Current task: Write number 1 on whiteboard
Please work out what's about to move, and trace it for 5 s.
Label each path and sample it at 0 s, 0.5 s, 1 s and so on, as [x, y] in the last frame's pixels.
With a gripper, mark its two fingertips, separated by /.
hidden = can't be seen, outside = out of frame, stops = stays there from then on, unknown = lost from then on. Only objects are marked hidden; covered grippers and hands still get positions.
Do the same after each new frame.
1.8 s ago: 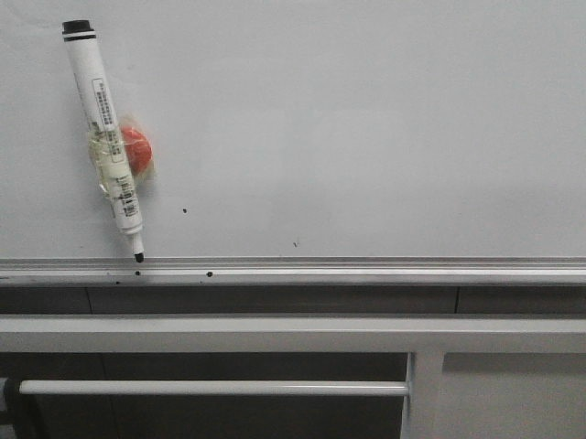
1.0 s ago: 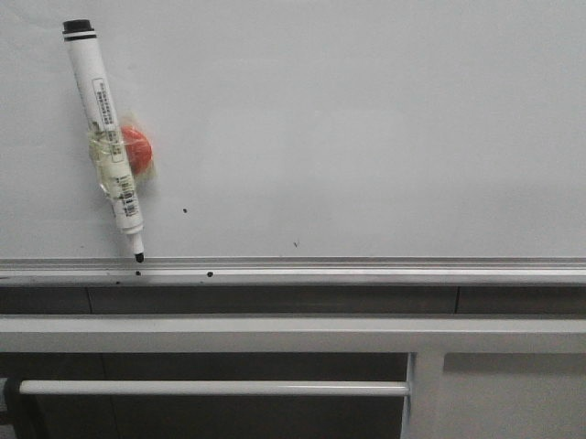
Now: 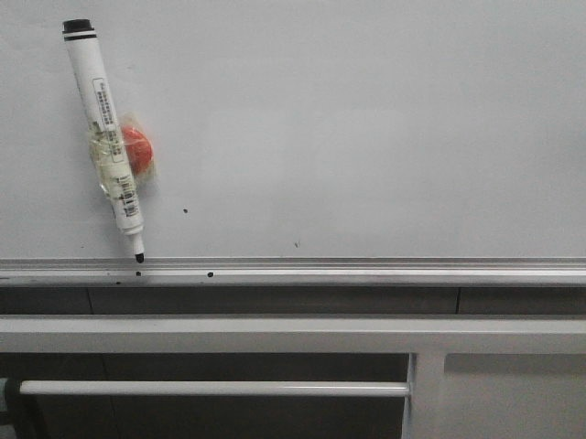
white marker with taped red magnet: [110, 139] [110, 139] [110, 139] [110, 139] [110, 139] [110, 139] [110, 139] [110, 139] [184, 136] [286, 145] [381, 166]
left gripper: outside outside outside outside [38, 197]/[0, 192] [112, 231]/[73, 225] [156, 234]/[103, 222] [185, 229]/[119, 210] [245, 246]/[194, 235] [308, 267]/[267, 253] [337, 294]/[304, 258]

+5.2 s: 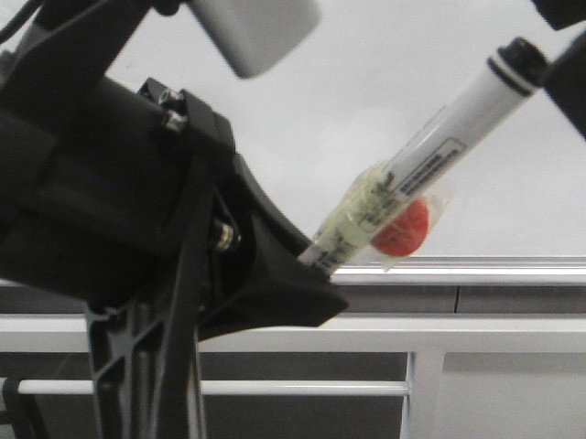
white marker with taped red magnet: [412, 176] [421, 161] [426, 151] [438, 143] [461, 162] [436, 33] [510, 48] [556, 14] [533, 39] [508, 91] [481, 161]
left gripper: [339, 305]/[309, 258] [355, 282]/[327, 232] [361, 273]/[334, 222] [361, 254]/[335, 198] [323, 215]/[299, 138] outside outside outside outside outside outside
right gripper: [563, 108]/[545, 14] [460, 134]/[451, 30] [468, 130]/[451, 59] [477, 118]/[459, 72] [498, 139]/[477, 92] outside outside outside [582, 23]/[584, 9] [558, 66]/[562, 51] [516, 137]/[521, 121]

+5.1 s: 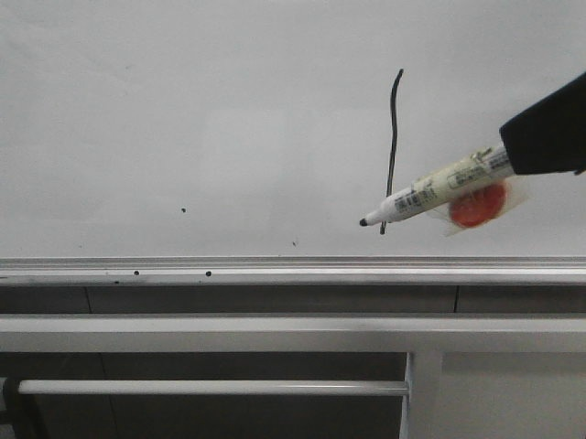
white marker with taped red magnet: [476, 175] [419, 160] [383, 136] [358, 127] [337, 119] [320, 108] [314, 95] [312, 80] [283, 30] [202, 34] [187, 85]
left gripper: outside [43, 203]/[33, 123] [177, 216]/[149, 138] [278, 225]/[238, 148] [297, 227]/[257, 148] [309, 229]/[266, 148] [308, 226]/[260, 147] [301, 200]/[257, 142] [285, 145]/[239, 112] [226, 143]/[179, 124] [227, 205]/[183, 173]
right gripper: [508, 151]/[513, 135] [451, 119]/[454, 99] [411, 80]/[412, 62] [389, 64]/[392, 45] [368, 54]/[373, 37] [352, 41]/[359, 26] [347, 27]/[354, 13] [349, 26]/[356, 11] outside outside outside

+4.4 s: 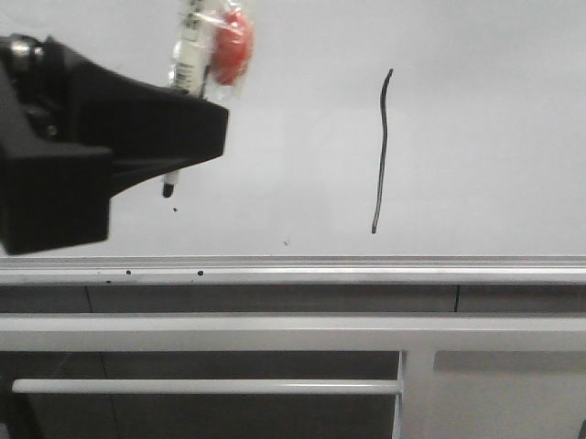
white marker with taped red magnet: [205, 24] [190, 75] [176, 126] [159, 163] [156, 151] [164, 145] [169, 149] stops
left gripper: [225, 131]/[179, 114] [227, 193]/[182, 163] [228, 254]/[186, 212] [227, 294]/[188, 244] [227, 276]/[189, 231] [244, 261]/[203, 223] [248, 252]/[209, 212] [198, 234]/[158, 203] [134, 213]/[92, 195] [67, 192]/[20, 181] outside

